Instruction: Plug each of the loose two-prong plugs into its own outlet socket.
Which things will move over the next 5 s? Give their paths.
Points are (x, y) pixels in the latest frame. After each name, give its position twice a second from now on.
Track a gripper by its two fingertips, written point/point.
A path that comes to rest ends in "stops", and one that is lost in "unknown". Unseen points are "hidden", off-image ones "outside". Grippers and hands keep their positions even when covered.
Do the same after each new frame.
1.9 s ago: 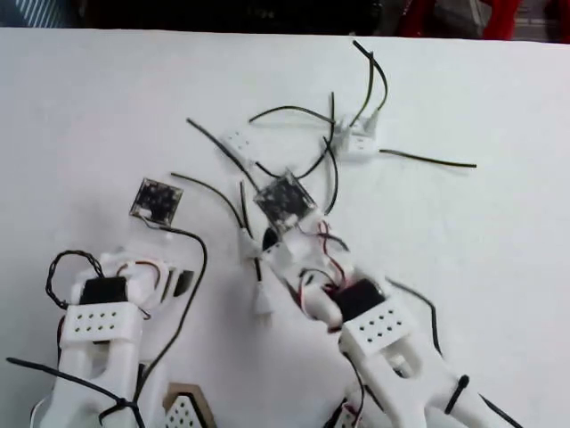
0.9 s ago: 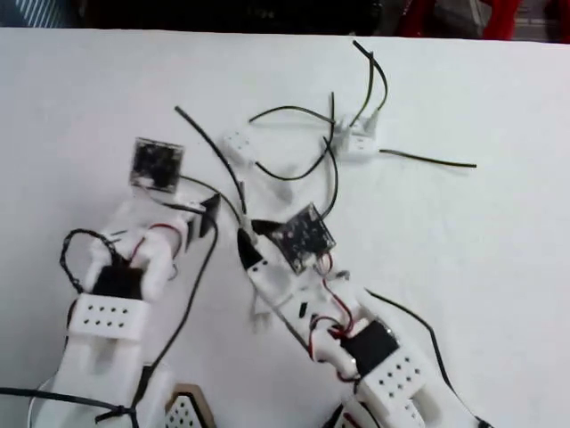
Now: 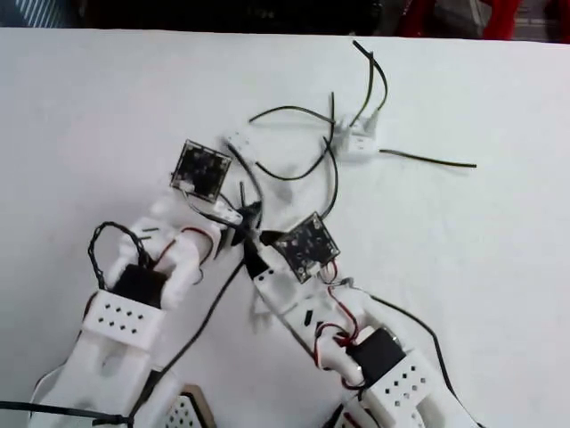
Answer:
white plug with black cord: (256, 242) (285, 232) (297, 231) (304, 227) (306, 224) (312, 227) (324, 225) (352, 212) (367, 209) (371, 210) (372, 210)
white outlet socket with black cord: hidden hidden hidden (309, 234) (312, 232) (316, 231) (327, 226) (356, 206) (365, 205) stops
left gripper: (262, 203)/(252, 204) (232, 186)/(221, 192) (206, 180)/(195, 184) (190, 176)/(180, 179) (190, 176)/(180, 179) (190, 177)/(180, 180) (193, 180)/(183, 183) (200, 183)/(189, 185) (250, 203)/(233, 192) (299, 221)/(269, 190) (310, 215)/(273, 183)
right gripper: (247, 239)/(261, 232) (265, 226)/(284, 220) (282, 231)/(299, 224) (290, 232)/(307, 223) (291, 230)/(310, 221) (296, 233)/(316, 224) (308, 229)/(328, 221) (337, 207)/(357, 204) (358, 200)/(377, 202) (368, 199)/(385, 204) (370, 198)/(387, 203)

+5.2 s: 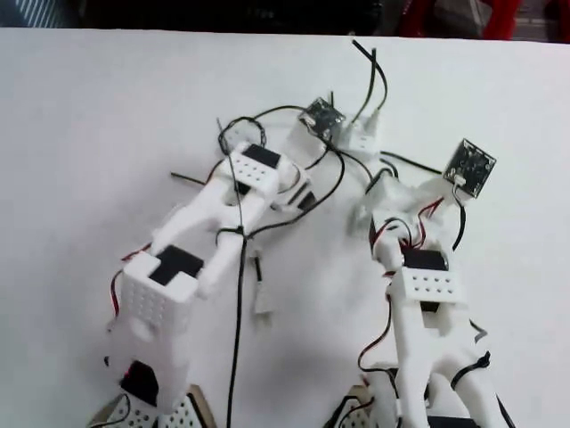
white plug with black cord: (372, 210) (372, 210) (372, 210) (371, 210) (370, 211) (369, 212) (369, 218) (369, 221) stops
white outlet socket with black cord: (238, 147) (238, 147) (224, 152) stops
white outlet socket with black cord: (274, 187) (277, 179) (235, 164) (202, 181) (193, 216) (184, 251) stops
left gripper: (309, 208)/(272, 180) (295, 193)/(273, 172) (242, 180)/(226, 159) (204, 194)/(177, 170) (195, 223)/(147, 193) (185, 252)/(116, 217) (171, 251)/(142, 244) (165, 252)/(154, 256) stops
right gripper: (370, 198)/(387, 203) (370, 198)/(387, 203) (370, 198)/(387, 203) (369, 199)/(387, 204) (367, 200)/(386, 204) (365, 202)/(385, 205) (314, 240)/(342, 228) (269, 253)/(301, 235) (229, 250)/(260, 230) (233, 254)/(262, 237) (241, 250)/(265, 234)

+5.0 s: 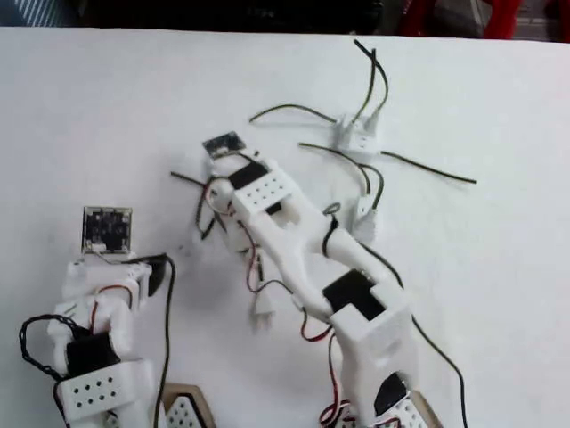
white plug with black cord: (248, 244) (250, 248) (250, 248) (250, 250) (257, 224) (252, 222) (238, 242) (230, 253) (220, 250) (235, 226) (283, 193)
white outlet socket with black cord: (224, 154) (224, 154) (224, 154) (223, 158) (215, 168) (211, 172) stops
white outlet socket with black cord: (184, 251) (184, 251) (184, 251) (184, 251) (176, 253) (171, 253) stops
left gripper: (166, 255)/(155, 258) (166, 255)/(155, 258) (166, 255)/(155, 258) (166, 255)/(155, 258) (166, 253)/(155, 257) (177, 225)/(139, 229) (206, 202)/(140, 196) (203, 204)/(136, 195) (131, 194)/(60, 216) (152, 242)/(139, 245) (189, 259)/(166, 251)
right gripper: (241, 250)/(265, 234) (240, 257)/(260, 243) (240, 257)/(258, 244) (241, 261)/(257, 249) (249, 231)/(265, 222) (244, 228)/(260, 219) (229, 245)/(246, 236) (217, 251)/(236, 242) (204, 243)/(224, 233) (214, 217)/(234, 210) (270, 184)/(292, 182)

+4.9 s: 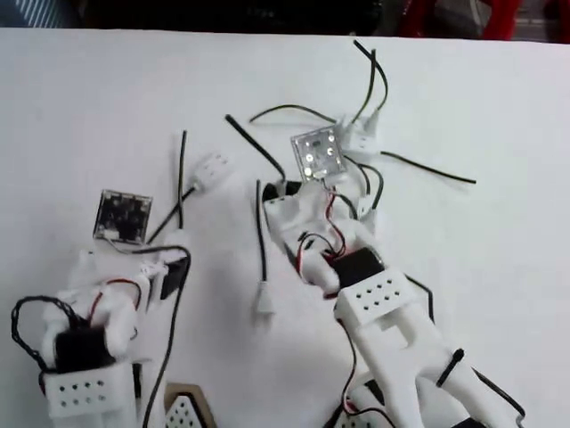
white plug with black cord: (283, 193) (283, 193) (288, 192) (294, 190) (291, 190) (249, 231) (213, 244) (206, 243) stops
white outlet socket with black cord: (211, 172) (211, 172) (241, 174) (272, 175) (284, 176) stops
white outlet socket with black cord: (171, 253) (171, 253) (187, 249) (203, 245) (209, 243) stops
left gripper: (189, 258)/(170, 251) (191, 265)/(151, 247) (210, 259)/(169, 239) (229, 253)/(188, 231) (213, 226)/(169, 207) (181, 243)/(141, 238) (168, 249)/(131, 251) (165, 250)/(128, 252) stops
right gripper: (270, 184)/(292, 182) (270, 184)/(292, 182) (275, 181)/(297, 180) (280, 179)/(302, 177) (278, 181)/(299, 179) (233, 225)/(253, 219) (197, 243)/(214, 232) (190, 242)/(206, 231) stops

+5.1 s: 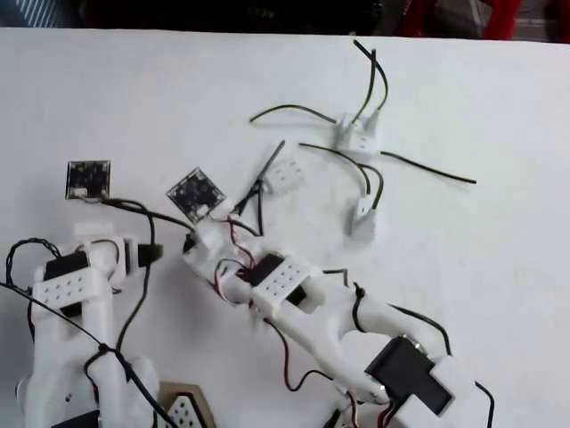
white plug with black cord: (205, 242) (205, 246) (210, 249) (215, 252) (226, 235) (242, 195) (253, 136) (246, 134) stops
white outlet socket with black cord: (214, 243) (214, 246) (218, 248) (222, 249) (235, 225) (255, 179) (268, 129) (260, 134) stops
right gripper: (189, 239)/(205, 229) (188, 251)/(204, 237) (196, 254)/(211, 241) (205, 258)/(218, 245) (213, 236)/(224, 222) (222, 190)/(232, 177) (241, 139)/(256, 128) (252, 172)/(279, 156) (254, 243)/(281, 226) (254, 302)/(281, 283) (251, 308)/(278, 291)

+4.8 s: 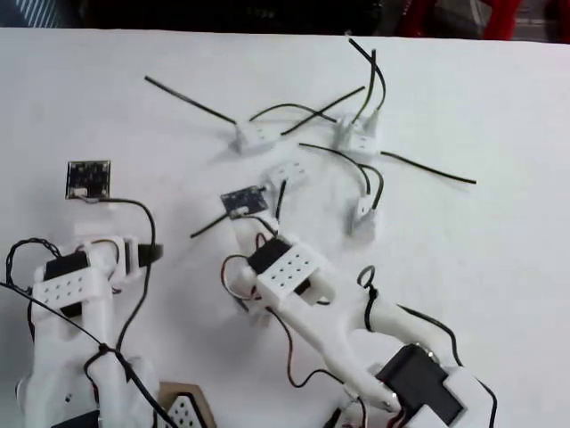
white plug with black cord: (265, 300) (265, 300) hidden (261, 298) (292, 259) (290, 266) (285, 270) (288, 267) (294, 267) (294, 273) (294, 274)
right gripper: (248, 308)/(277, 290) (255, 308)/(279, 292) (251, 310)/(268, 296) (251, 301)/(266, 289) (281, 262)/(296, 251) (280, 268)/(294, 258) (274, 276)/(289, 264) (277, 272)/(291, 260) (283, 272)/(297, 260) (284, 276)/(298, 265) (284, 276)/(298, 265)

